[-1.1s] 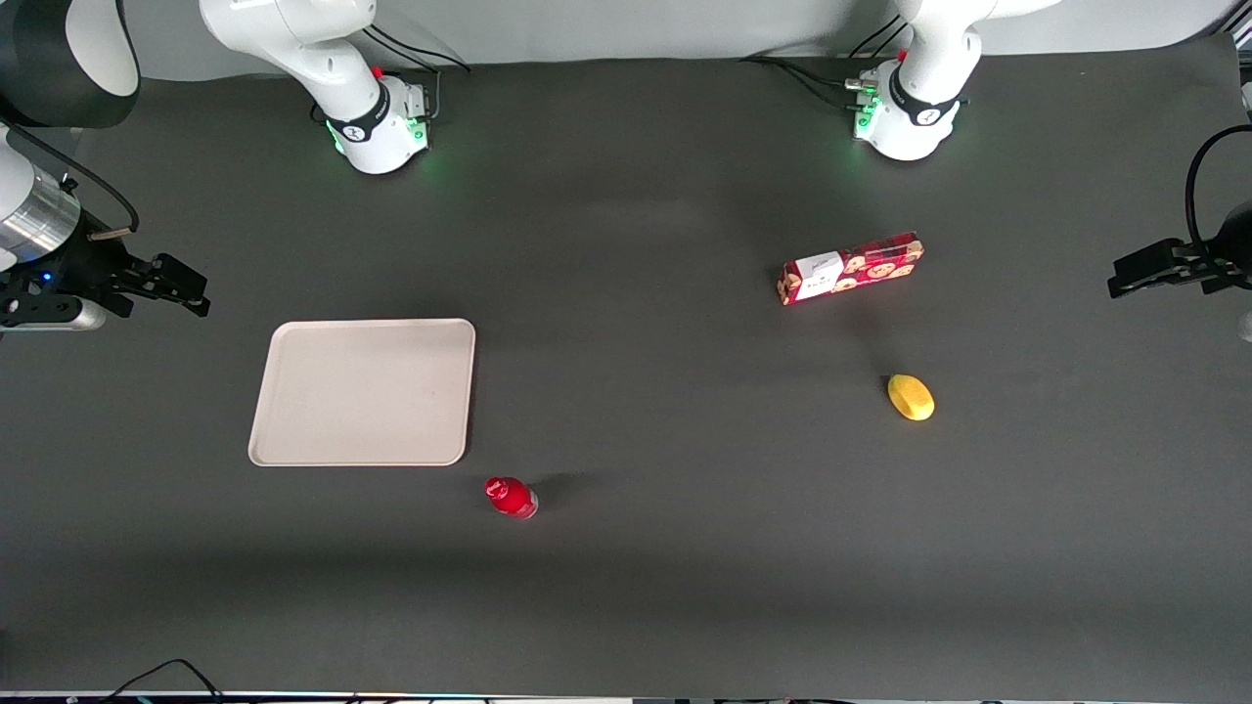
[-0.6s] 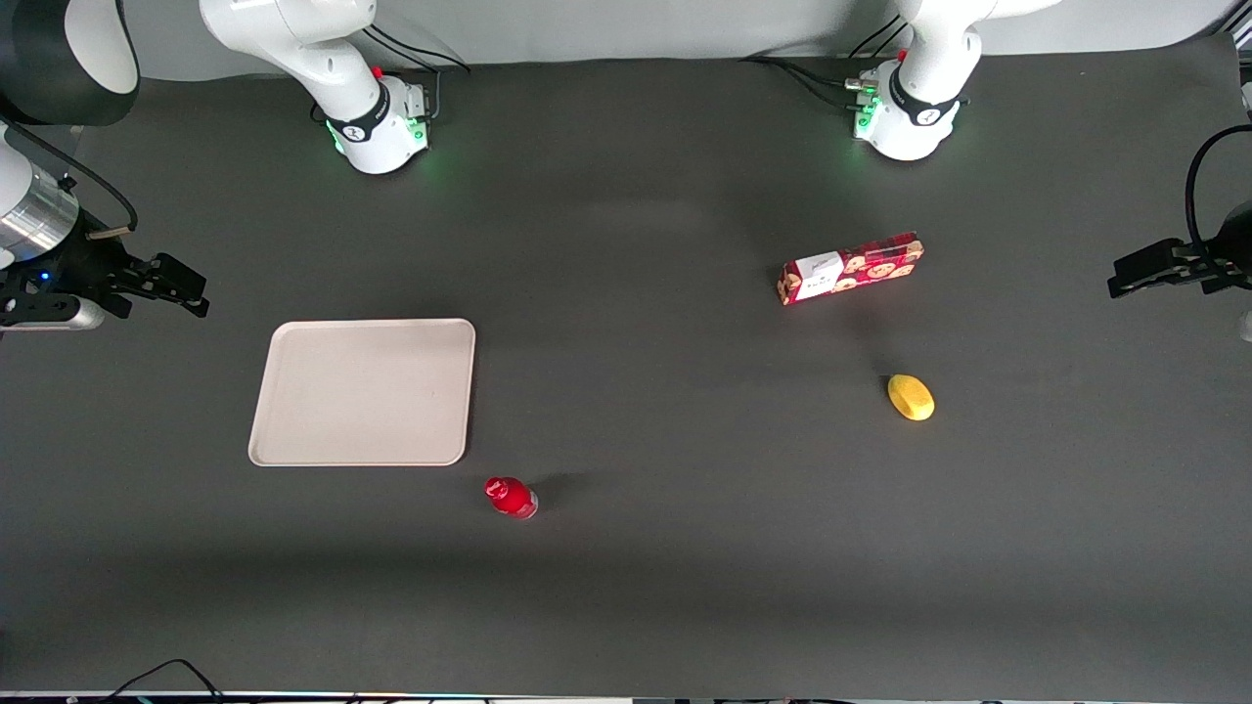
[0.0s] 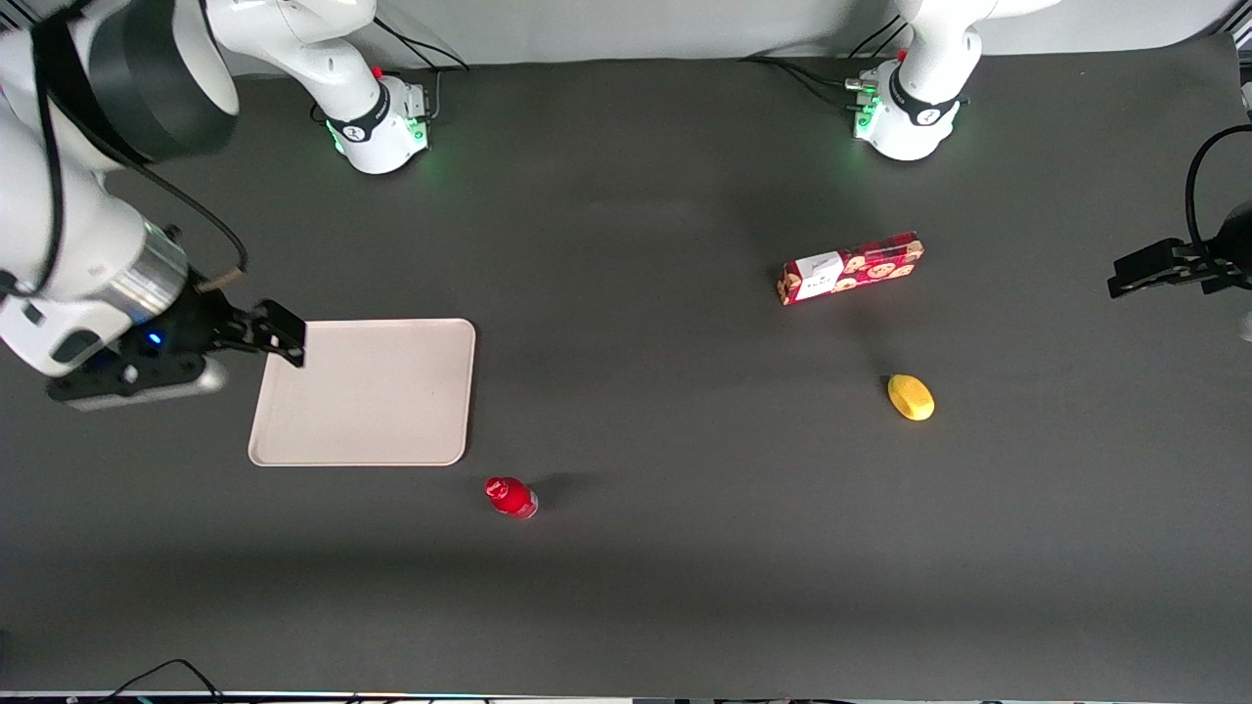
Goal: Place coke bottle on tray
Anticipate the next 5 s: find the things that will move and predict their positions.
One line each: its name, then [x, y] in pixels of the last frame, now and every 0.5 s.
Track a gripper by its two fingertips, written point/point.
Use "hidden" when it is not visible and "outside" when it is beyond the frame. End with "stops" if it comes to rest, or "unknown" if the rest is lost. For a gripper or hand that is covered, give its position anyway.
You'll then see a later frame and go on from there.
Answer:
red coke bottle: [511, 497] [511, 497] [511, 497] [511, 497] [509, 495] [503, 490] [498, 485] [443, 445] [322, 378] [223, 350] [242, 362]
gripper: [224, 374]/[302, 362] [358, 433]/[430, 421] [449, 476]/[511, 467] [462, 492]/[521, 483] [477, 496]/[522, 489] [489, 495]/[515, 491] [488, 492]/[509, 489] [423, 434]/[447, 430] [279, 360]/[305, 351] [166, 335]/[190, 325] [213, 351]/[233, 343]

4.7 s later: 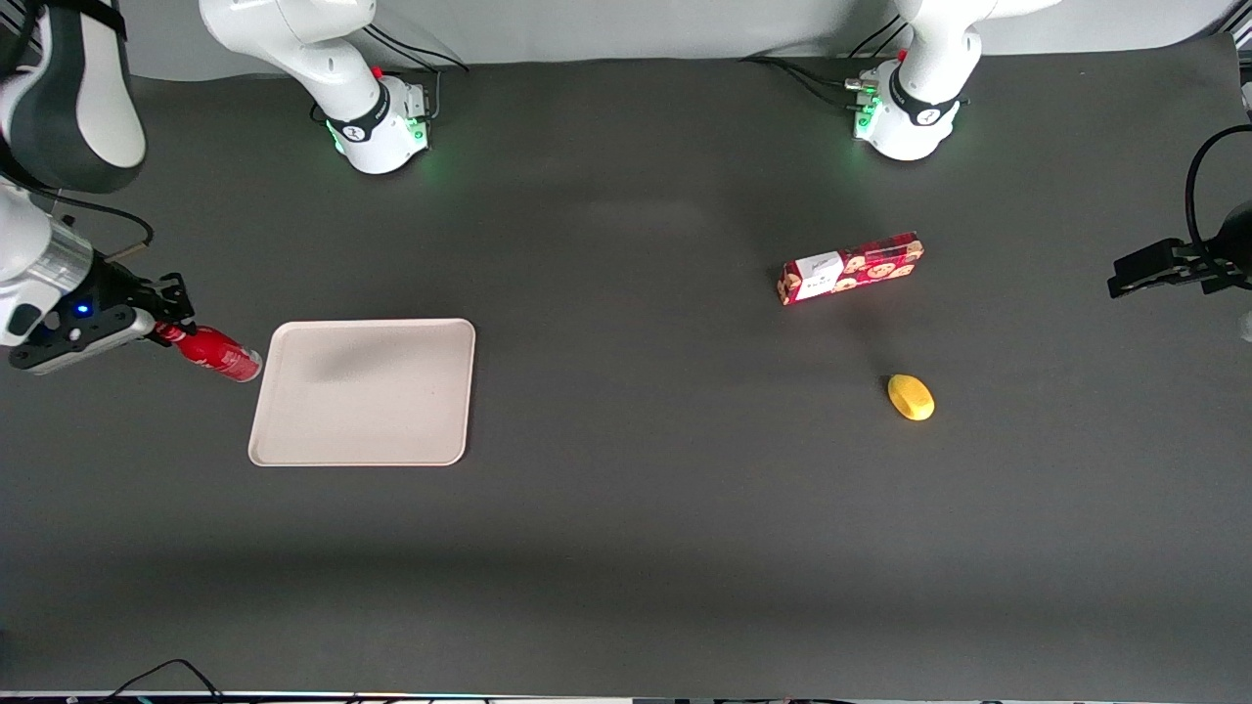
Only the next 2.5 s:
red coke bottle: [215, 352] [257, 369] [270, 385] stops
gripper: [173, 341]/[195, 331] [218, 358]/[237, 349] [231, 373]/[249, 364] [226, 381]/[258, 366] [177, 389]/[236, 370] [162, 372]/[228, 366]

